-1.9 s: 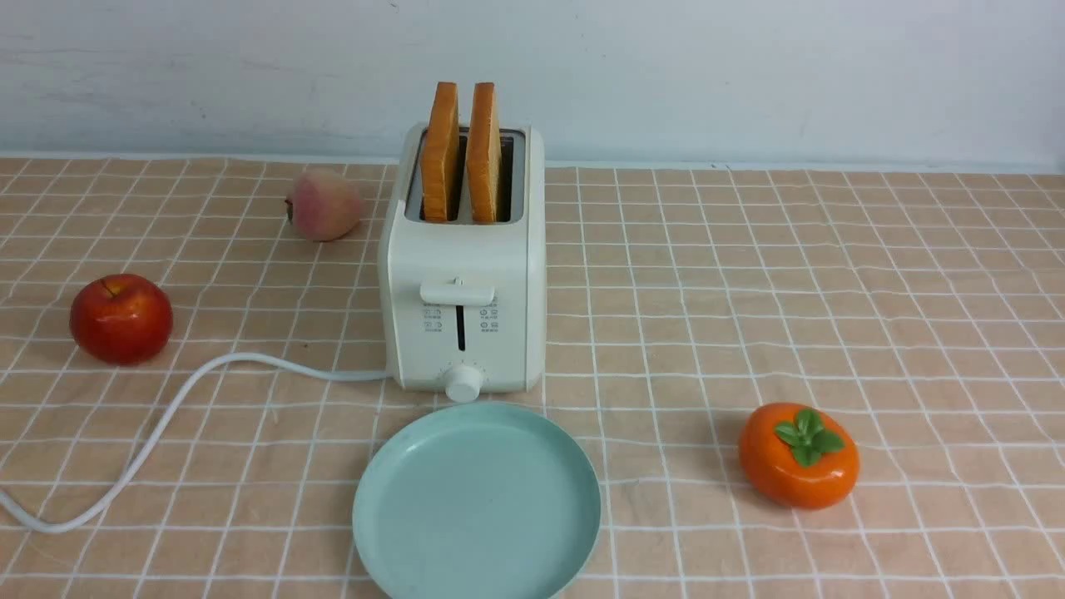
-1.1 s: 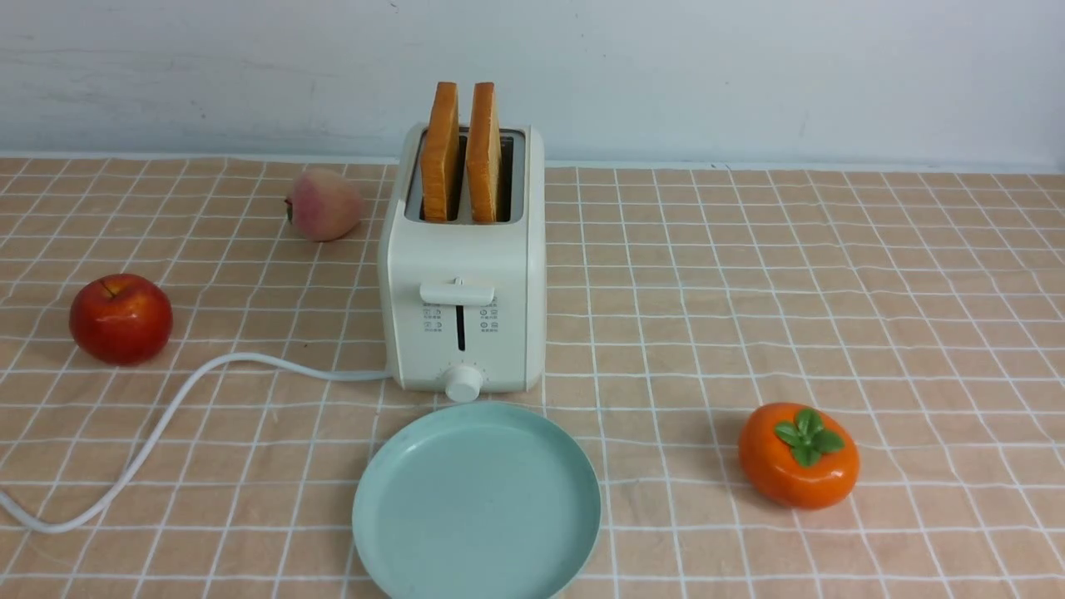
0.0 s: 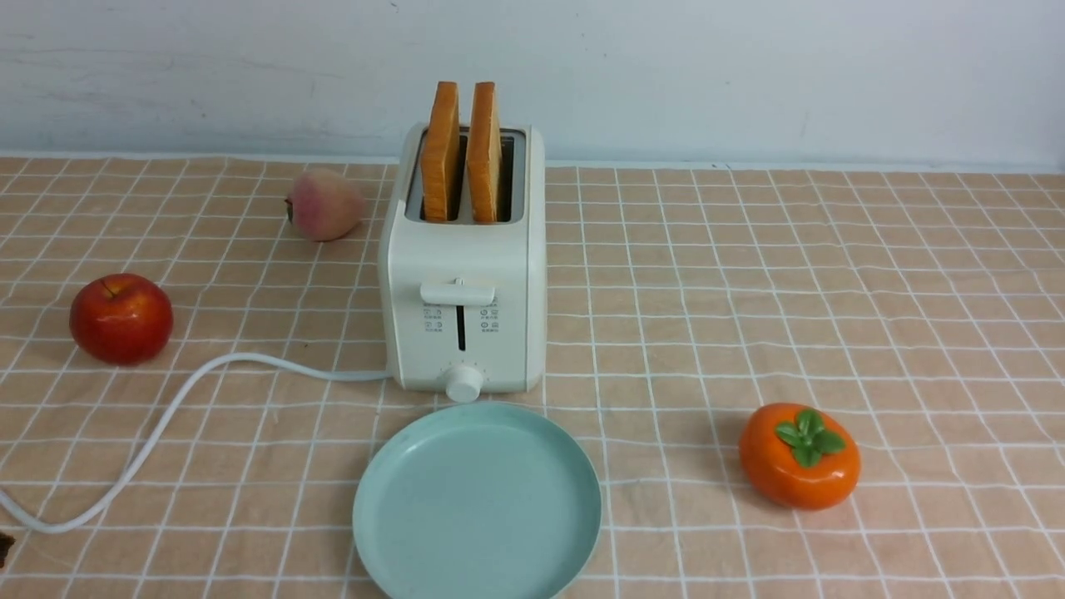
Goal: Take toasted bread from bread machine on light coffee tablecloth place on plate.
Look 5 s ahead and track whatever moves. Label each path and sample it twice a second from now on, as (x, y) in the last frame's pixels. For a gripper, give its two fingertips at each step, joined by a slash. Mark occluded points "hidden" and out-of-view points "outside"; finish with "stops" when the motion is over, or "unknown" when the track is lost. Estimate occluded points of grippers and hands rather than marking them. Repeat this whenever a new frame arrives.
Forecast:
toast slice: (439, 155) (439, 155) (439, 155) (439, 155) (439, 155) (439, 155) (434, 153) (431, 137) (444, 294) (457, 451) (459, 486)
robot's left gripper: outside outside (208, 236)/(208, 236) (334, 108)/(357, 101) (401, 151)/(449, 154) (404, 164)/(451, 165) (401, 161)/(441, 158) (387, 41)/(399, 41) (382, 129)/(393, 130) (381, 417)/(392, 415) (447, 425)/(456, 423)

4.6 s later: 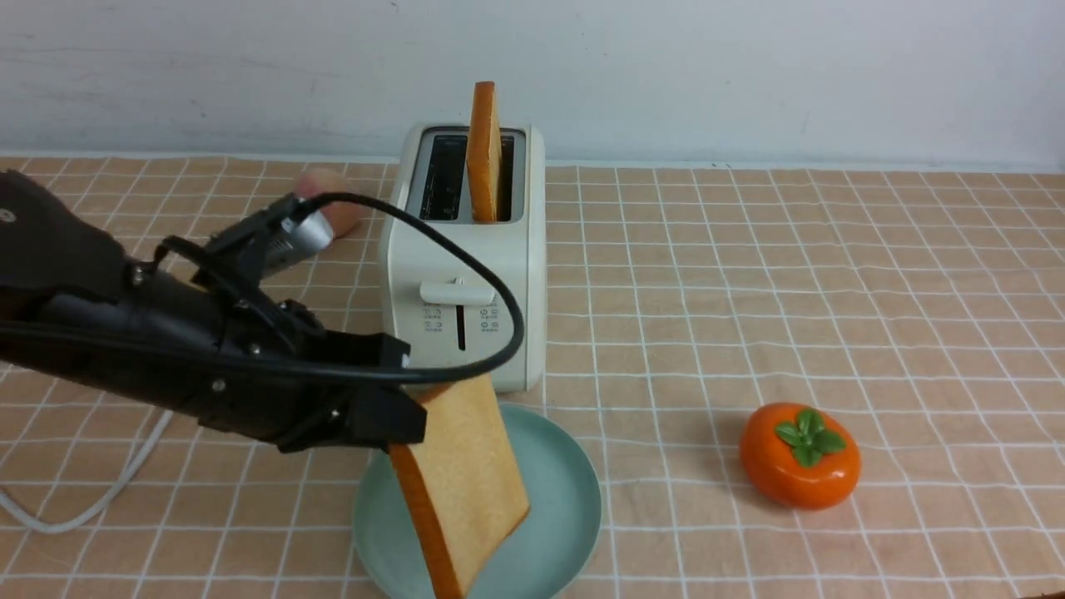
toast slice: (459, 483) (459, 486) (459, 490) (461, 503) (461, 503) (461, 503) (461, 503) (461, 503) (461, 503) (463, 503) (469, 507)
toast slice: (483, 155) (483, 155) (483, 155) (483, 155) (483, 155) (541, 117) (615, 71) (638, 126) (482, 487) (434, 460) (472, 491)
robot's left gripper: (404, 429)/(415, 426) (442, 421)/(452, 419) (326, 451)/(365, 452) (4, 384)/(4, 384) outside outside outside stops
robot's right gripper: outside outside (967, 591)/(992, 592) (976, 310)/(978, 311) (686, 205)/(700, 204) (461, 130)/(540, 127) (504, 119)/(518, 117) outside (511, 439)/(524, 434) (461, 426)/(475, 425) (525, 457)/(591, 436)

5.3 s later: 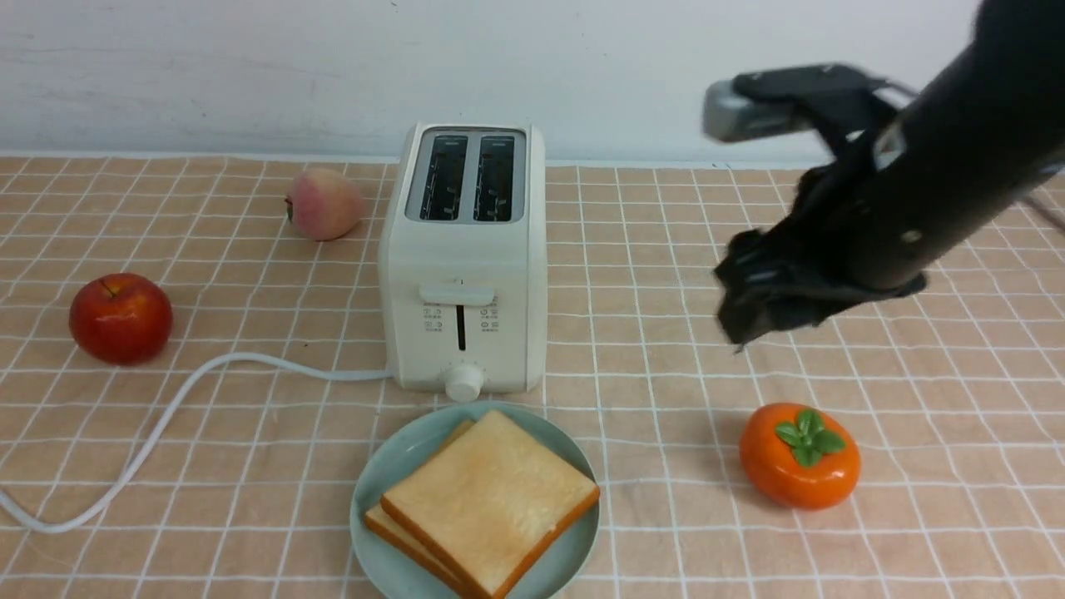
robot's right gripper: (716, 331)/(785, 309) outside outside outside outside outside outside outside outside outside outside

